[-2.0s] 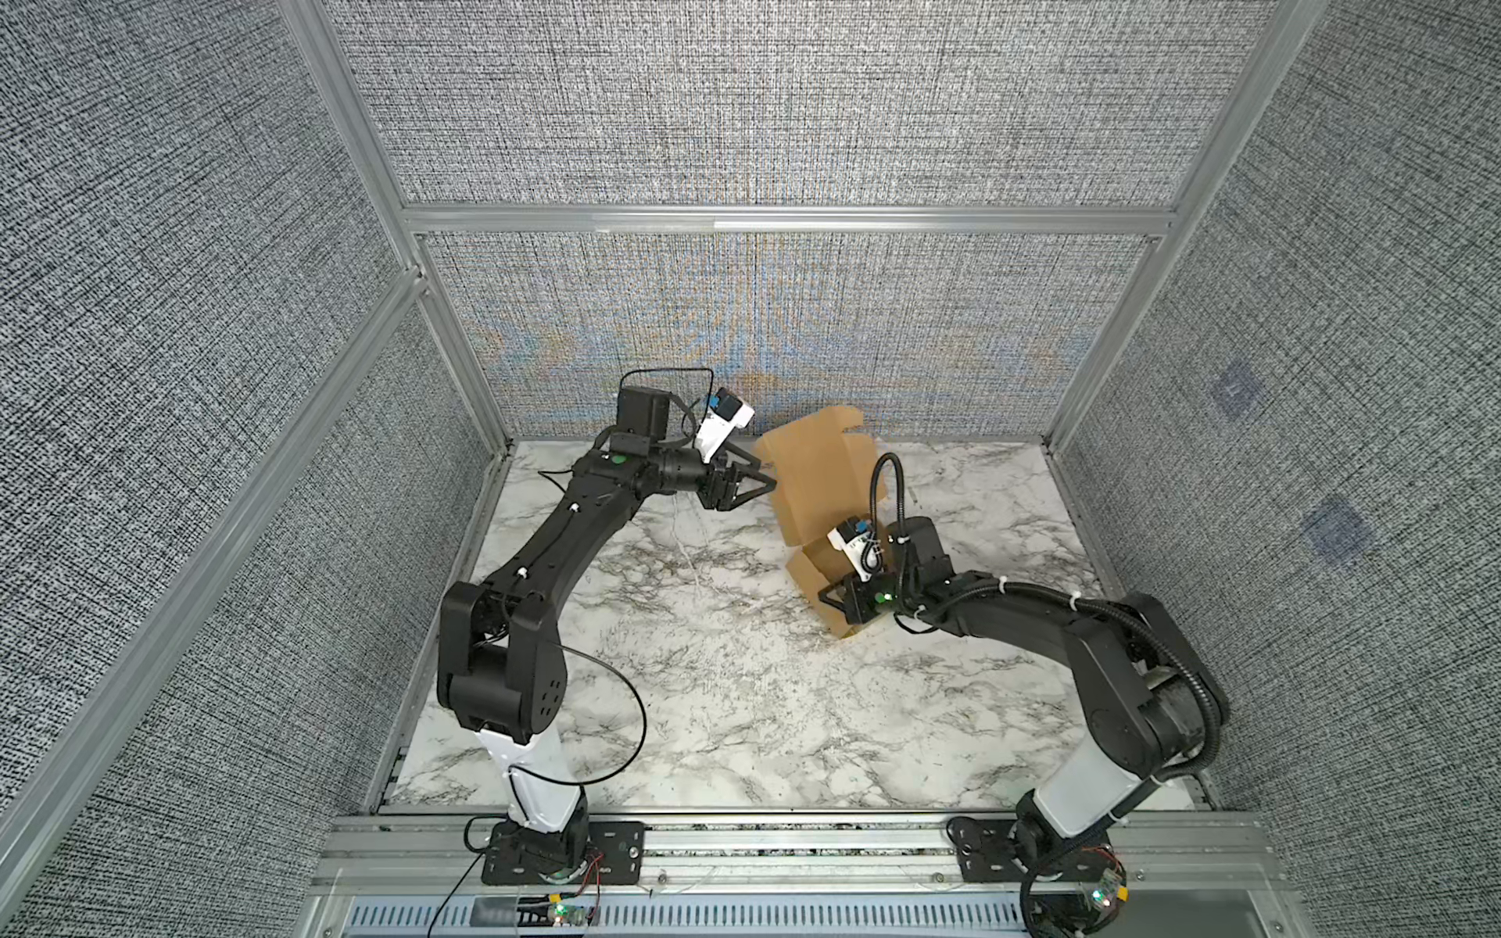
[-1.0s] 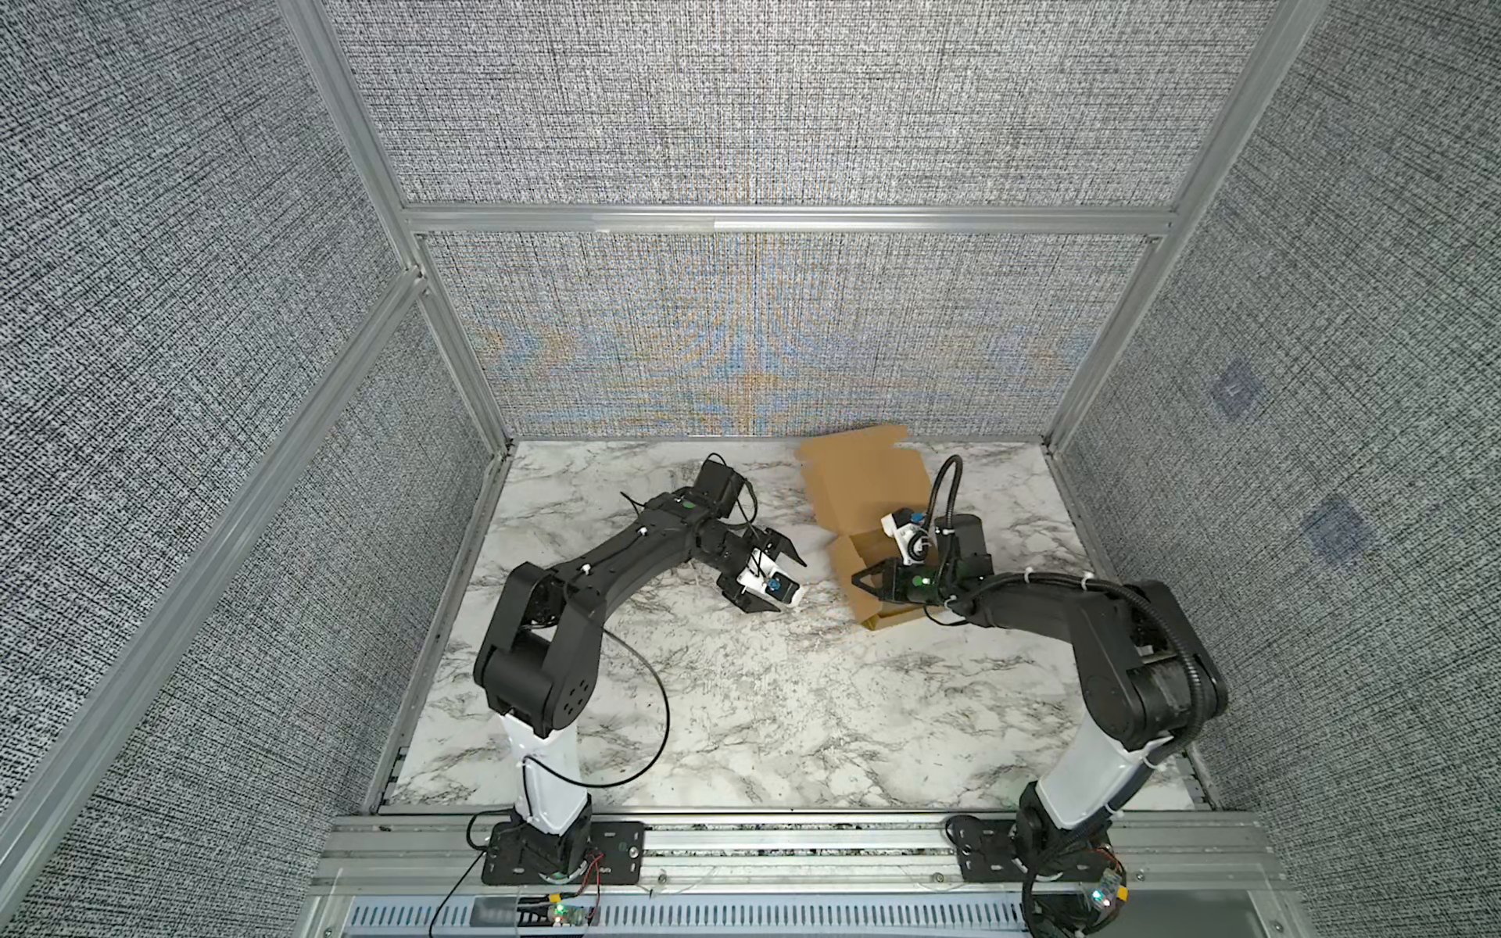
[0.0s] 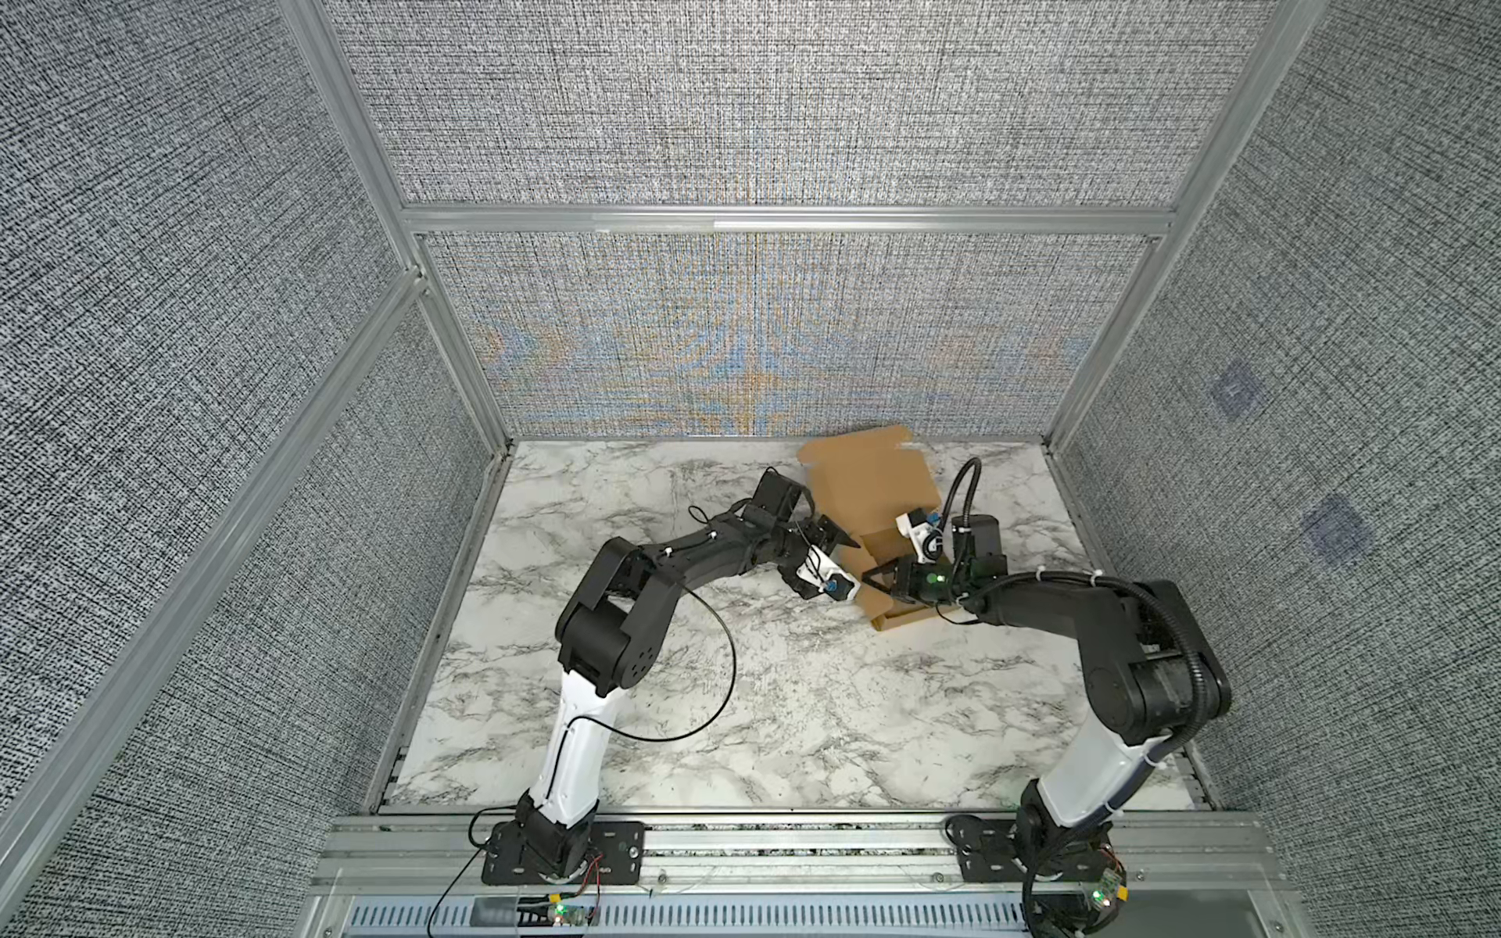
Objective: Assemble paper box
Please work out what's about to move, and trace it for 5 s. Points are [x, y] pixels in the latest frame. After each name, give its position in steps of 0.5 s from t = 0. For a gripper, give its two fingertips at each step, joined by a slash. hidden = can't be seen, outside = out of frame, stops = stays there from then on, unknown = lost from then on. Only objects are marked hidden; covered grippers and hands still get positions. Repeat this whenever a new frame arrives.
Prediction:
robot's right gripper: [863, 577]/[864, 577] [862, 578]/[865, 579] [868, 565]/[877, 569] [929, 515]/[950, 519] [930, 543]/[953, 543] [919, 553]/[934, 552] [911, 567]/[924, 564] stops

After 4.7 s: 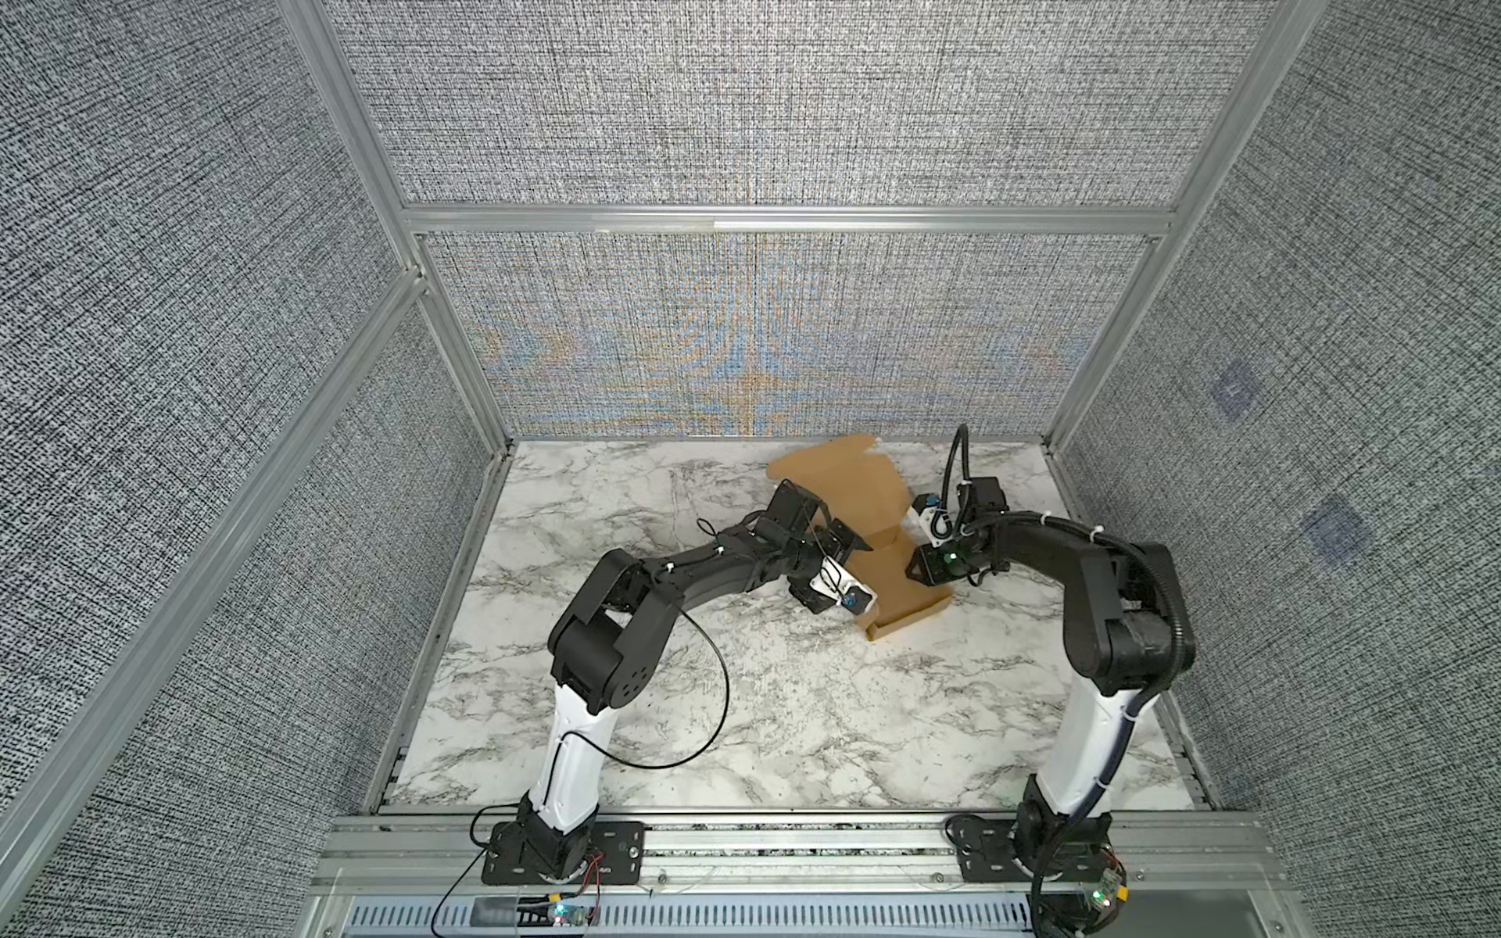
robot's left gripper: [870, 548]/[842, 596] [865, 555]/[844, 591] [874, 540]/[847, 589] [867, 555]/[844, 596] [862, 566]/[848, 592] [863, 568]/[849, 592] [863, 570]/[849, 591] [871, 551]/[852, 580] [865, 562]/[849, 587] [866, 569]/[856, 586] [866, 582]/[852, 600]

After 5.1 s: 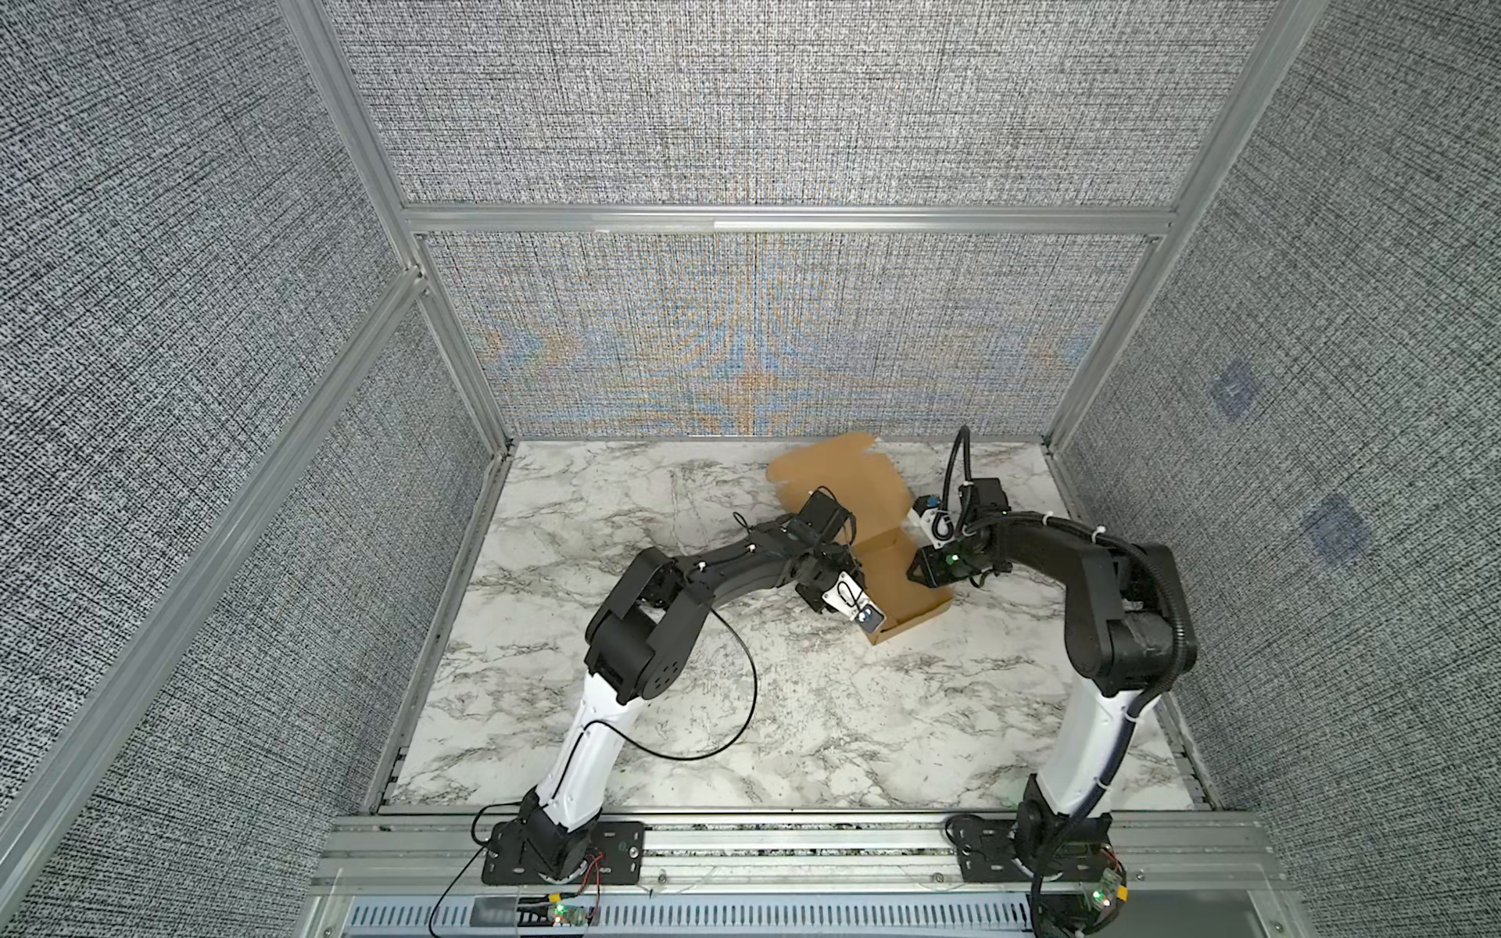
brown cardboard box: [861, 532] [842, 546] [829, 569] [816, 591] [816, 593] [816, 595] [816, 596] [830, 590] [821, 585] [807, 582] [807, 582]
robot's left gripper: [864, 586]/[851, 602] [852, 615]/[844, 623] [824, 670]/[822, 672] [823, 678]/[817, 683] [835, 680]/[823, 691] [836, 691]/[834, 692] [839, 687]/[827, 696] [828, 677]/[819, 685] [819, 674]/[817, 676] [822, 648]/[790, 673] [825, 636]/[784, 671]
robot's right gripper: [908, 576]/[919, 573] [903, 579]/[915, 576] [880, 595]/[892, 591] [877, 601]/[892, 597] [877, 607]/[890, 604] [879, 611]/[892, 608] [882, 618]/[895, 615] [885, 622]/[900, 618] [879, 612]/[895, 608] stops

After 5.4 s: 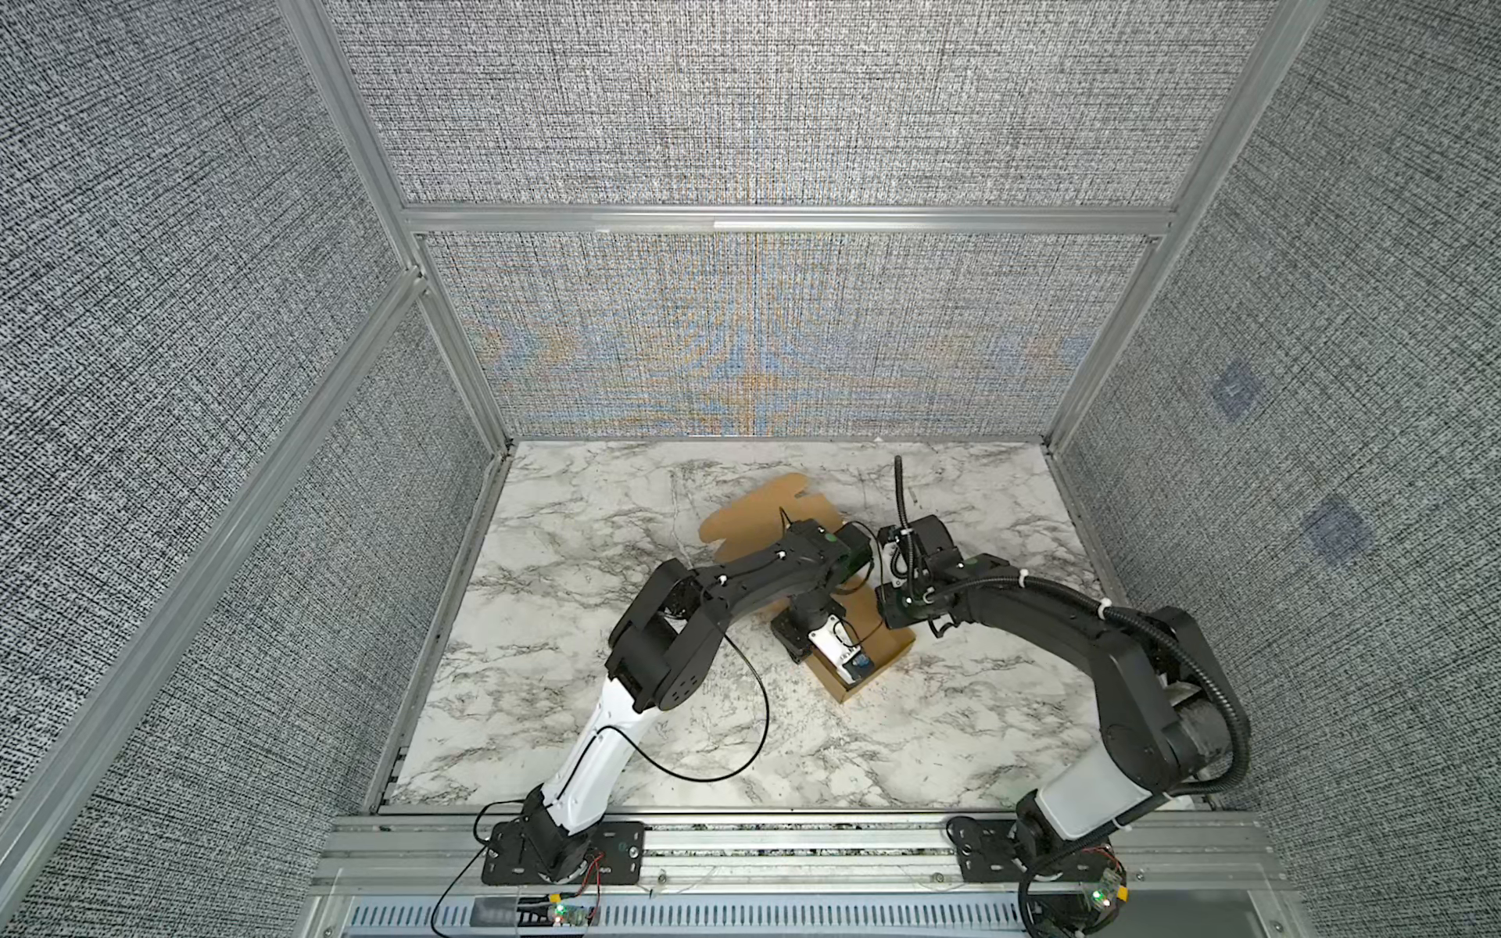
robot's left gripper: [816, 645]/[797, 661] [814, 651]/[809, 656] [815, 650]/[813, 651] [826, 603]/[789, 649] [722, 438]/[745, 501] [615, 415]/[679, 432] [616, 523]/[671, 513] [654, 547]/[695, 528] [674, 544]/[711, 524] [708, 540]/[744, 523] [726, 534]/[764, 521]
robot's right gripper: [879, 609]/[895, 605] [880, 606]/[897, 602] [881, 605]/[898, 600] [875, 601]/[891, 597] [884, 600]/[887, 599] [869, 601]/[871, 601] [847, 595]/[867, 595] [894, 524]/[913, 526] [864, 510]/[878, 511] [855, 521]/[868, 522] [855, 531]/[869, 531]

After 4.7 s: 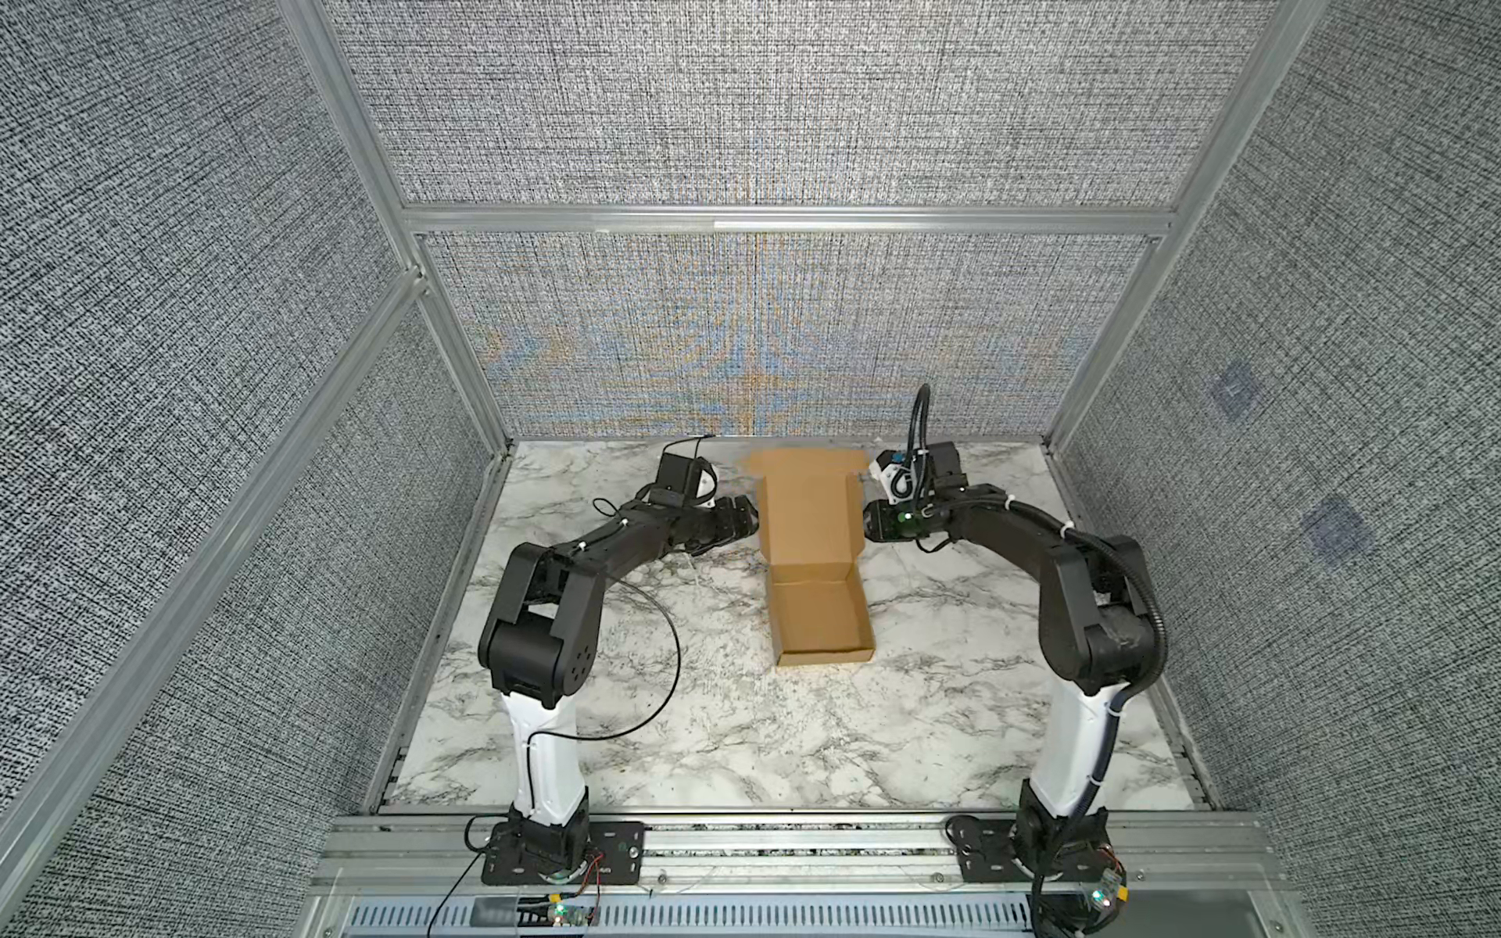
brown cardboard box: [814, 553] [814, 556] [814, 575] [811, 591] [797, 603] [788, 593] [788, 596] [788, 595] [788, 591] [788, 584] [781, 566]
robot's left gripper: [723, 536]/[760, 522] [728, 530]/[764, 519] [733, 537]/[766, 530] [730, 539]/[761, 543] [727, 515]/[757, 533] [689, 497]/[721, 520] [692, 441]/[721, 469] [685, 466]/[718, 492] [684, 459]/[717, 486] stops
robot's right gripper: [853, 526]/[867, 526] [857, 532]/[872, 531] [859, 538]/[874, 537] [860, 553]/[875, 551] [857, 564]/[872, 560] [852, 572]/[866, 567] [862, 553]/[884, 551] [848, 537]/[865, 548] [840, 545]/[852, 555] [835, 526]/[835, 527] [831, 496]/[831, 496]

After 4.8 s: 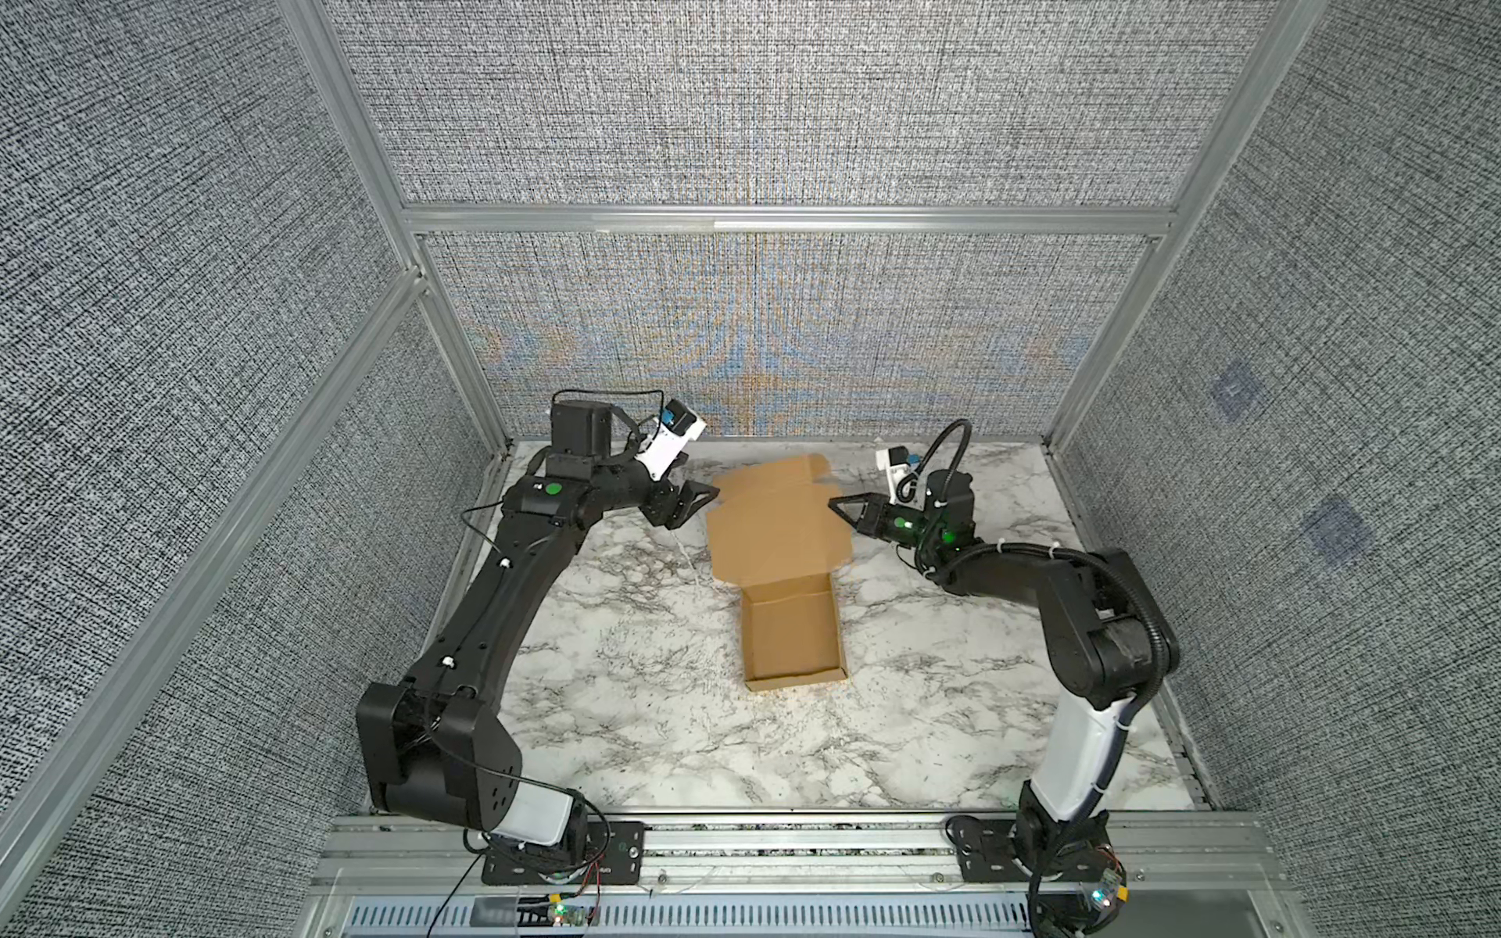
brown cardboard box: [783, 565] [778, 568] [776, 577] [777, 586] [759, 578] stops
robot's left gripper: [686, 458]/[715, 491] [700, 471]/[722, 507] [715, 473]/[732, 506] [735, 512]/[740, 522] [721, 504]/[722, 506] [735, 523]/[735, 525] [733, 518]/[734, 520] [733, 520]/[734, 522] [733, 517]/[734, 519] [738, 529]/[739, 531] [740, 539]/[740, 541]
robot's right gripper: [830, 502]/[831, 502] [826, 503]/[826, 502] [817, 515]/[817, 514] [816, 514]/[816, 513] [842, 526]/[844, 513] [838, 493]/[846, 490] [809, 514]/[816, 512] [796, 539]/[802, 536] [784, 548]/[790, 545] [787, 557]/[794, 555] [805, 565]/[812, 562]

